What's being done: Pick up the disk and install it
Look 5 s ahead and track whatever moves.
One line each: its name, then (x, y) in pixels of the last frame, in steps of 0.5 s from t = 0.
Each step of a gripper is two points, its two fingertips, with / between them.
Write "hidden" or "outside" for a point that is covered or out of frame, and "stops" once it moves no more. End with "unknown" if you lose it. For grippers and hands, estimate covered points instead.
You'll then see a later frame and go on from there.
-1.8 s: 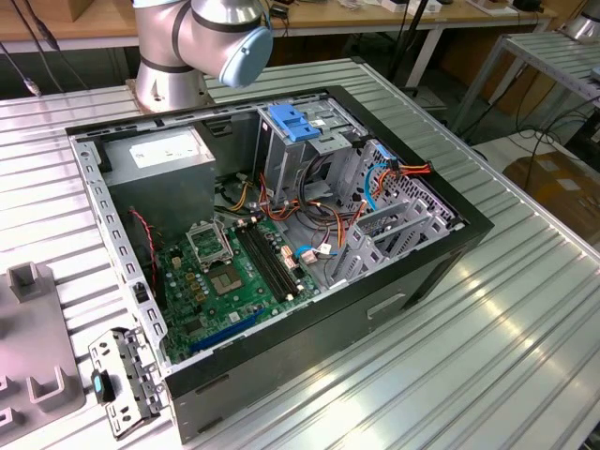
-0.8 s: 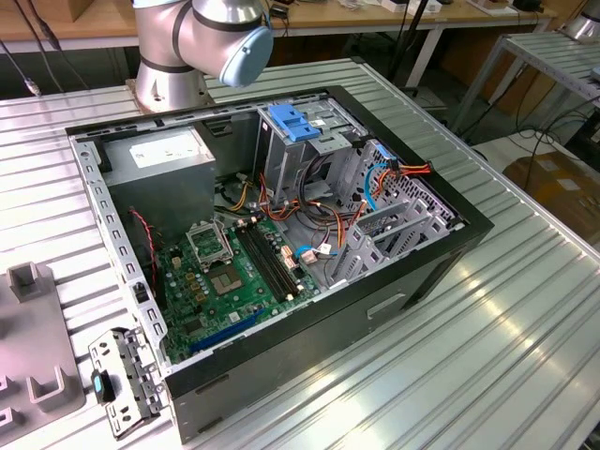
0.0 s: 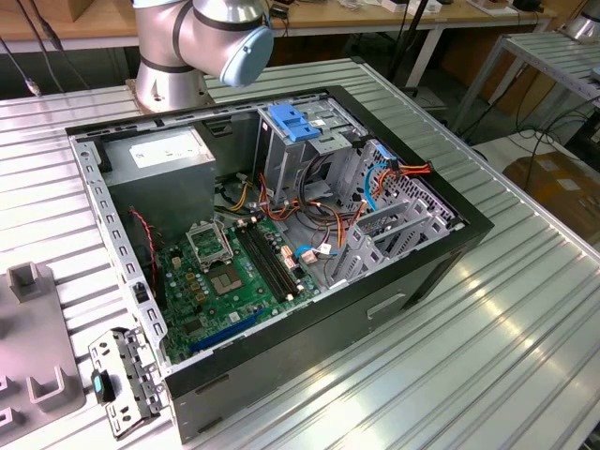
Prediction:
hard disk in blue caddy: hidden hidden hidden (3, 152) (5, 148) (7, 145) (9, 138) (12, 126) (14, 115) (17, 103) (21, 95)

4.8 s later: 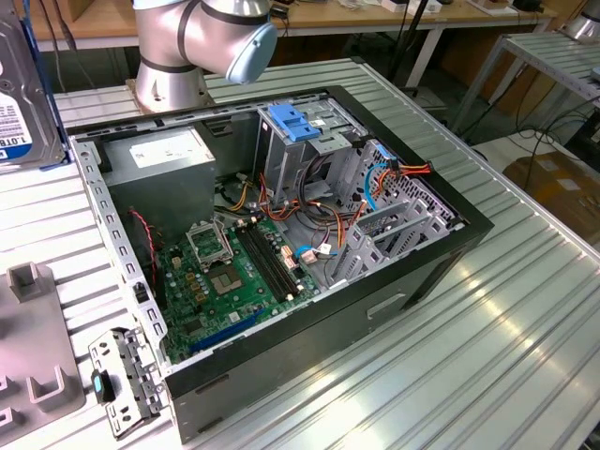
hard disk in blue caddy: (19, 97) (25, 92) (32, 87) (43, 83) (53, 81) (62, 79) (73, 78) (85, 77) (99, 75) (115, 73) (131, 73)
gripper: outside outside outside outside outside outside/(4, 59) (16, 42)/(20, 58) (29, 41)/(35, 57) (48, 39)/(55, 55) (68, 38)/(75, 54) (83, 38)/(91, 53)

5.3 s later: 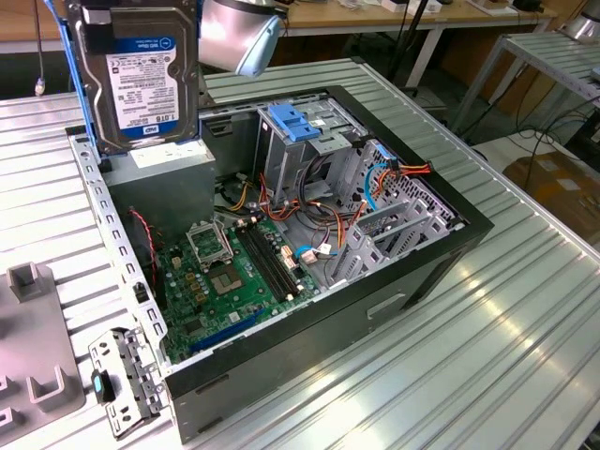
hard disk in blue caddy: (140, 72) (166, 71) (190, 69) (205, 67) (207, 67) (208, 69) (210, 70) (212, 71) (213, 73) (216, 75) (218, 79)
gripper: (95, 38)/(103, 53) (120, 36)/(129, 51) (154, 34)/(164, 48) (172, 33)/(182, 46) (173, 33)/(184, 46) (174, 33)/(184, 46) (175, 35)/(186, 48) (177, 38)/(188, 51) (179, 40)/(190, 54) (181, 43)/(192, 56) (183, 45)/(194, 59)

